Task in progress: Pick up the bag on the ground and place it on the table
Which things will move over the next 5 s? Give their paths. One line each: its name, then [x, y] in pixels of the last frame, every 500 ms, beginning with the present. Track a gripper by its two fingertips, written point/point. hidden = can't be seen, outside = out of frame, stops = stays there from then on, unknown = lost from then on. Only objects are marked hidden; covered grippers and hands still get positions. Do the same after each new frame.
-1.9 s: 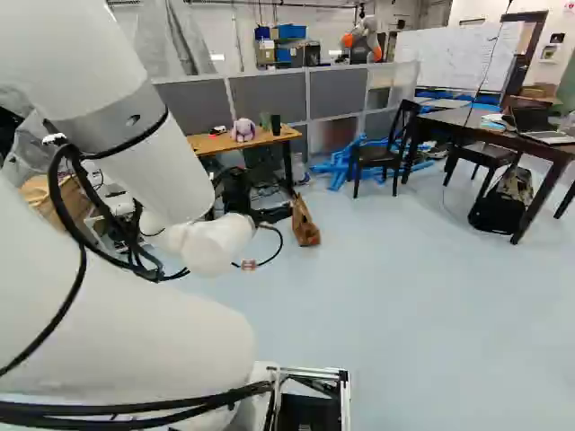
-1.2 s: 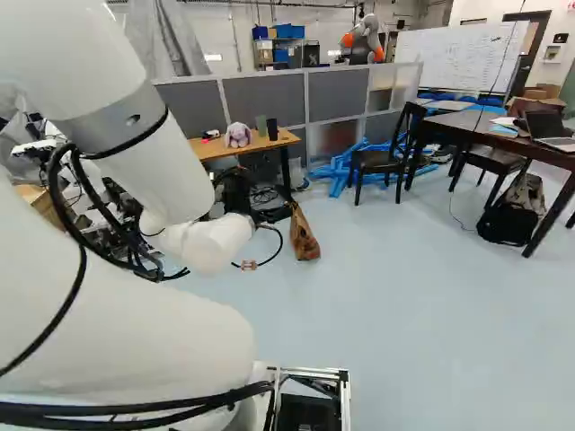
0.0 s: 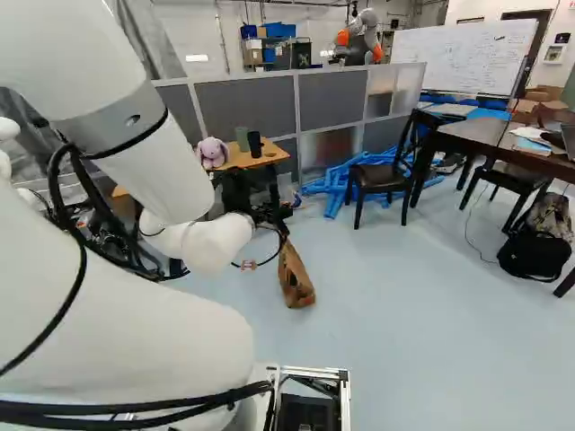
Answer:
black two-finger gripper: [241, 210]/[290, 216] [241, 210]/[290, 216] [244, 210]/[292, 216] [248, 209]/[294, 216] [252, 214]/[297, 222] [255, 224]/[297, 233] [257, 233]/[296, 242] [259, 240]/[297, 248] [262, 244]/[298, 252] [264, 246]/[299, 254] [267, 247]/[300, 254]

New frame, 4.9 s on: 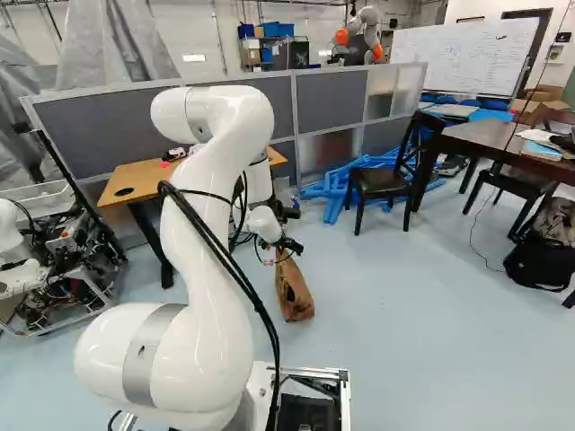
black two-finger gripper: [267, 247]/[300, 254] [268, 249]/[300, 256] [269, 252]/[300, 259] [271, 257]/[300, 264] [271, 263]/[301, 267] [273, 269]/[301, 271] [274, 276]/[301, 274] [277, 284]/[301, 279] [282, 288]/[297, 284] [286, 289]/[292, 286] [285, 286]/[289, 284]

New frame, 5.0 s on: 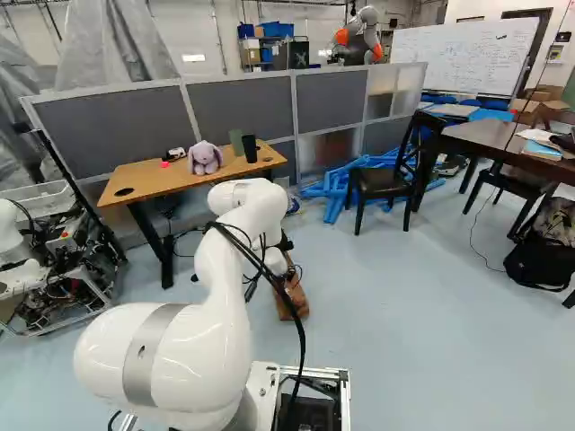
brown paper bag: [289, 286] [288, 282] [287, 277] [287, 273] [287, 268] [287, 263] [285, 264] [283, 265] [281, 267] [280, 263] [280, 258]
black two-finger gripper: [285, 286]/[289, 284] [284, 281]/[288, 279] [283, 276]/[287, 274] [282, 271]/[287, 269] [281, 267]/[287, 265] [281, 262]/[287, 260] [280, 259]/[286, 257] [279, 257]/[284, 255] [277, 255]/[283, 253] [275, 250]/[281, 249] [274, 245]/[280, 243]

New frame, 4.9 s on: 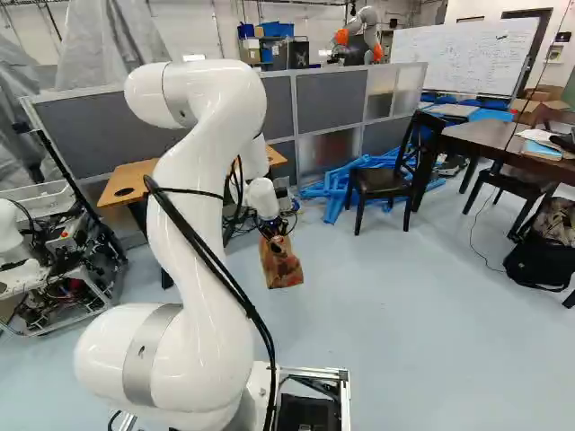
brown paper bag: [280, 259] [279, 254] [278, 250] [277, 244] [276, 237] [275, 231] [272, 225] [269, 220] [262, 215] [260, 209] [258, 202]
black two-finger gripper: [274, 246]/[280, 244] [273, 240]/[279, 239] [272, 235]/[278, 233] [270, 228]/[277, 226] [268, 221]/[275, 219] [267, 213]/[274, 211] [264, 206]/[271, 205] [261, 199]/[269, 198] [256, 193]/[263, 192] [254, 186]/[261, 185] [252, 179]/[259, 178]

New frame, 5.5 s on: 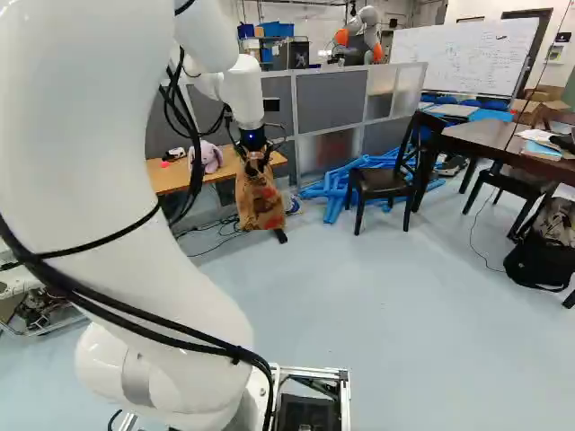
brown paper bag: [260, 193] [256, 186] [252, 179] [249, 173] stops
black two-finger gripper: [252, 169]/[260, 168] [249, 161]/[256, 160] [246, 152]/[254, 151] [244, 145]/[252, 145] stops

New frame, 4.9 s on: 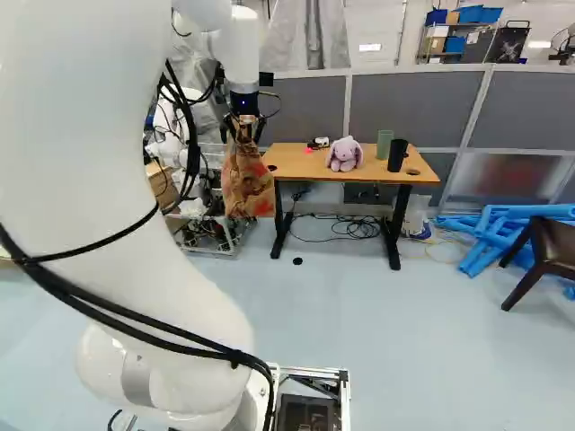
brown paper bag: [247, 172] [249, 172] [248, 172] [248, 173] [248, 173] [250, 173] [253, 175] [256, 178] [258, 180] stops
black two-finger gripper: [243, 144]/[252, 144] [243, 144]/[252, 144] [243, 144]/[252, 144] [243, 144]/[252, 144] [243, 143]/[252, 143] [244, 143]/[253, 143] [248, 147]/[257, 147] [252, 151]/[260, 151] [253, 154]/[265, 155] [241, 157]/[271, 161] [232, 152]/[277, 155]

